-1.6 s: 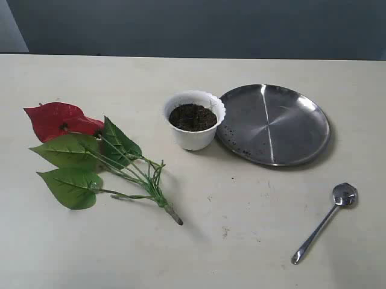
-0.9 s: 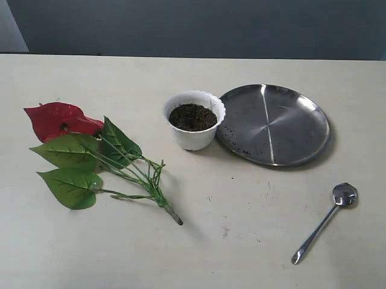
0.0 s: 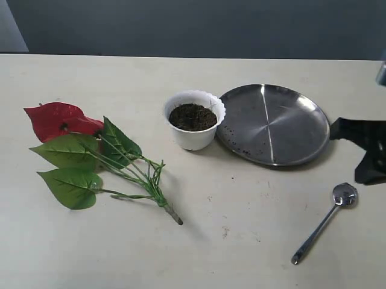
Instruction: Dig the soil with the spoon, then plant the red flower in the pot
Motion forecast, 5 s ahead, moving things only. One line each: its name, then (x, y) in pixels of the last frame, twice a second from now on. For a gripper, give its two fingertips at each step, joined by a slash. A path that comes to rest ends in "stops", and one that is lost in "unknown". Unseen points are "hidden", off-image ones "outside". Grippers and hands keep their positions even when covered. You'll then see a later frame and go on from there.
metal spoon: (327, 220) (327, 220) (327, 220) (328, 224) (330, 193) (330, 99) (242, 102) (234, 115) (229, 118) (227, 118) (228, 113)
robot's right gripper: (361, 171)/(365, 172) (317, 207)/(322, 209) (319, 211)/(328, 214) (309, 218)/(339, 230) (323, 230)/(325, 231) (324, 133)/(326, 132) (262, 91)/(261, 88) (241, 96)/(240, 94) (252, 87)/(251, 85) (237, 102)/(236, 100) (240, 93)/(240, 91)

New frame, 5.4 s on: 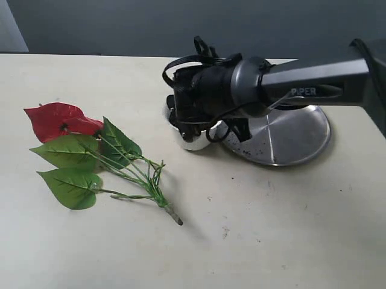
metal spoon: (224, 119) (243, 122) (263, 124) (282, 127) (274, 126) (267, 126) (265, 126) hidden hidden (265, 126) hidden
robot's right gripper: (238, 96)/(238, 94) (278, 73)/(279, 70) (291, 113)/(292, 111) (283, 130)/(284, 129) (283, 115)/(295, 103) (139, 102)/(158, 96) (99, 139)/(116, 125) (112, 153)/(127, 140) (103, 167)/(117, 152) (92, 145)/(108, 129) (105, 175)/(117, 158)

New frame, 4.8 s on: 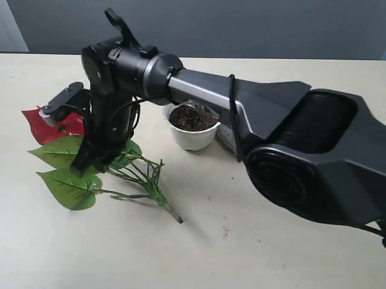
red flower with green leaves: (94, 160) (105, 152) (101, 154) (107, 151) (112, 147) (86, 106) (75, 39) (142, 33) (162, 39) (171, 50) (174, 59)
white pot of soil: (194, 120) (194, 120) (194, 120) (194, 120) (194, 120) (194, 120) (194, 120) (194, 120) (194, 120) (194, 120) (200, 126)
robot's right gripper: (97, 169)/(111, 152) (111, 165)/(114, 161) (99, 171)/(112, 155) (99, 167)/(116, 144) (110, 168)/(124, 148) (106, 144)/(107, 141) (68, 29)/(71, 27) (134, 11)/(138, 9) (170, 3)/(173, 1) (176, 41)/(179, 40) (175, 53)/(178, 51)

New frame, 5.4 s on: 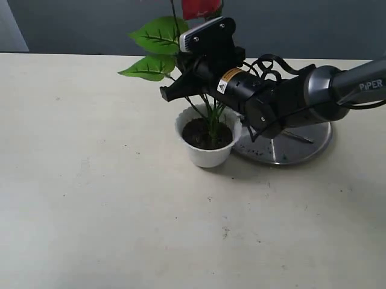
red flower with green leaves: (177, 63) (178, 72) (171, 73) (169, 70) (170, 67) (171, 70) (175, 69) (177, 67) (177, 68) (174, 70) (172, 71)
white pot of soil: (208, 135) (218, 145) (216, 143) (212, 144) (211, 147) stops
robot's right gripper: (179, 64)/(181, 63) (178, 72)/(180, 71) (167, 72)/(169, 71) (167, 68)/(169, 67) (171, 71)/(173, 70) (171, 69)/(174, 67) (178, 67)/(180, 65) (173, 66)/(176, 65) (178, 67)/(181, 66) (164, 77)/(172, 73) (154, 84)/(182, 71)

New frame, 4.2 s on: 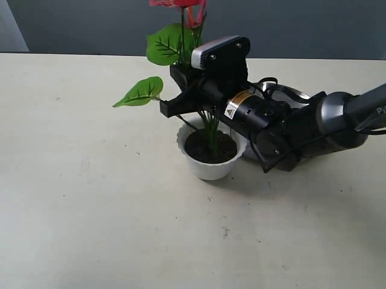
red flower with green leaves: (176, 69) (173, 70) (170, 72) (168, 73) stops
robot's right gripper: (174, 70)/(177, 69) (157, 81)/(183, 71) (158, 89)/(185, 74) (170, 97)/(197, 78) (218, 112)/(250, 93) (336, 126)/(373, 123) outside outside outside stops

